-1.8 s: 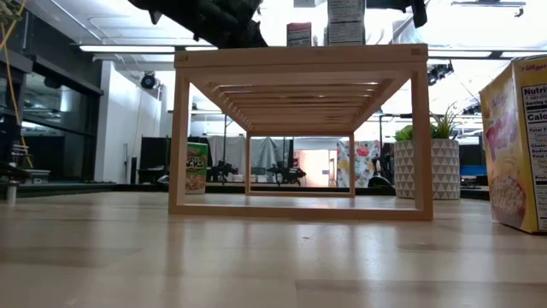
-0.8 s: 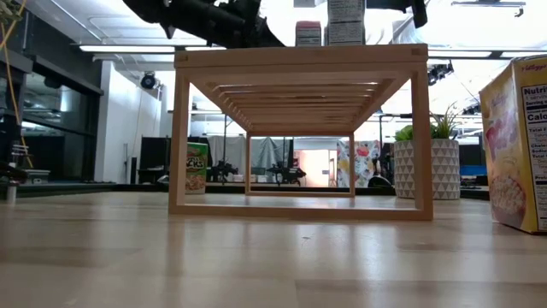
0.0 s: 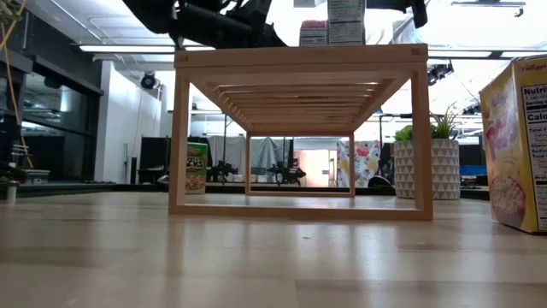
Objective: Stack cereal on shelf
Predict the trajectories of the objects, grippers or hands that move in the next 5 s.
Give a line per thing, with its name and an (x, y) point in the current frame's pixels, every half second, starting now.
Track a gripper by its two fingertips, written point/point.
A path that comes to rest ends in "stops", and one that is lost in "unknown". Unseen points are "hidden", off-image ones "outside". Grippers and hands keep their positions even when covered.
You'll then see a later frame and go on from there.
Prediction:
robot's left gripper: (300, 59)/(300, 59) (262, 45)/(262, 45) (210, 44)/(212, 42) (200, 75)/(211, 69) (185, 126)/(197, 123) (194, 124)/(201, 124) (194, 123)/(201, 124) (183, 132)/(187, 135) (188, 136)/(193, 139) (192, 138)/(196, 141) (191, 143)/(196, 146)
robot's right gripper: outside/(361, 6) outside/(361, 6) outside/(362, 8) outside/(362, 8) (357, 0)/(363, 14) stops

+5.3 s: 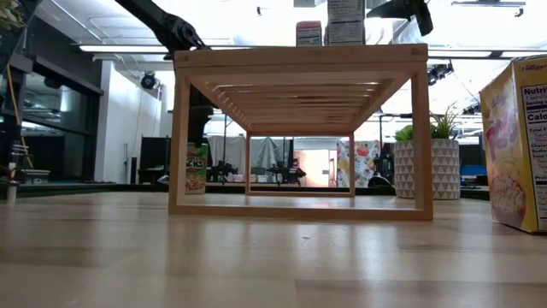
green Apple Jacks cereal box: (191, 168) (191, 168) (191, 167) (190, 165) (197, 133) (223, 46) (242, 1) (253, 13) (259, 21) stops
robot's left gripper: (192, 143)/(199, 146) (191, 146)/(197, 151) (191, 147)/(197, 155) (191, 147)/(195, 153) (191, 123)/(195, 128) (215, 33)/(222, 30) outside outside outside outside outside

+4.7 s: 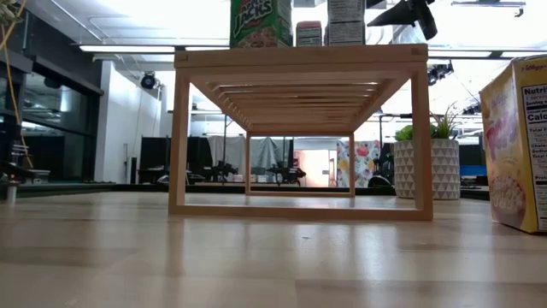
green Apple Jacks cereal box: (261, 21) (261, 21) (261, 21) (264, 21) (268, 21) (268, 21) (269, 21) (270, 21) (272, 21) (274, 21) (279, 21)
robot's left gripper: outside outside (237, 27)/(237, 27) (238, 50)/(238, 50) (243, 61)/(243, 61) (253, 46)/(253, 46) (256, 46)/(256, 46) (258, 37)/(258, 37) (255, 52)/(255, 52) (264, 64)/(264, 64) (259, 60)/(259, 60)

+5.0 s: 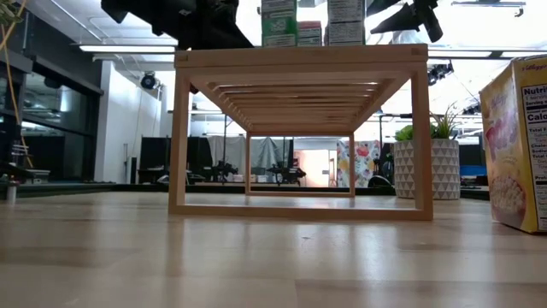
green Apple Jacks cereal box: (279, 21) (281, 21) (288, 21) stops
robot's left gripper: (259, 60)/(259, 60) (264, 55)/(264, 55) (266, 50)/(266, 50) (268, 49)/(268, 49) (268, 52)/(268, 52) (269, 53)/(269, 53) (271, 52)/(271, 52) (273, 47)/(273, 47) (233, 32)/(233, 32) (218, 23)/(218, 23) (219, 17)/(219, 17)
robot's right gripper: (363, 19)/(371, 32) (363, 19)/(371, 32) (363, 19)/(371, 32) (363, 19)/(371, 32) (363, 19)/(371, 32) (363, 19)/(371, 32) (363, 19)/(371, 32) (363, 19)/(371, 32) outside outside outside

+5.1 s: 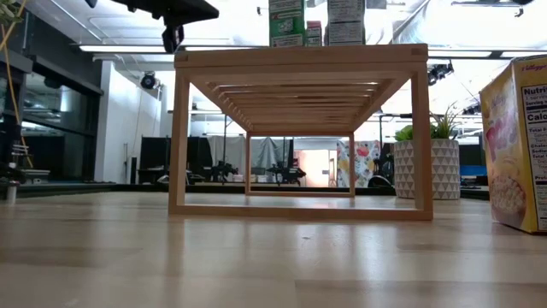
yellow Corn Pops cereal box: (525, 145) (525, 145) (525, 145) (529, 144) (532, 142) hidden hidden (313, 2) (315, 29) (317, 47) (316, 49)
robot's left gripper: (218, 15)/(218, 15) (217, 16)/(217, 16) (218, 16)/(218, 16) (218, 16)/(218, 16) (218, 17)/(218, 17) (218, 17)/(218, 17) (219, 14)/(219, 14) outside outside stops
robot's right gripper: (531, 3)/outside (500, 58)/outside (480, 95)/outside (488, 115)/outside (507, 115)/outside outside outside outside (290, 27)/(304, 36) (302, 41)/(319, 48) (296, 56)/(312, 62)

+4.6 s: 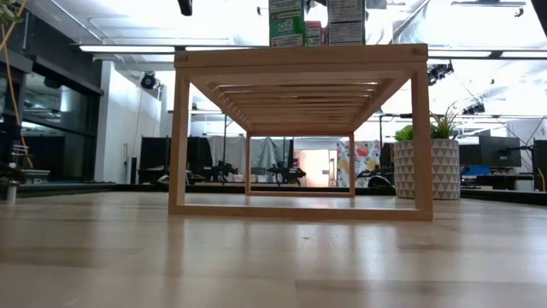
robot's left gripper: outside outside outside outside outside outside outside outside outside outside (274, 61)/(274, 61)
robot's right gripper: (302, 40)/(319, 46) (295, 59)/(312, 65) (296, 59)/(313, 65) (297, 60)/(314, 65) (298, 61)/(315, 66) (300, 61)/(317, 66) (298, 61)/(318, 66) (298, 54)/(320, 61) (296, 26)/(315, 35) (361, 22)/(362, 22) (398, 21)/(398, 22)

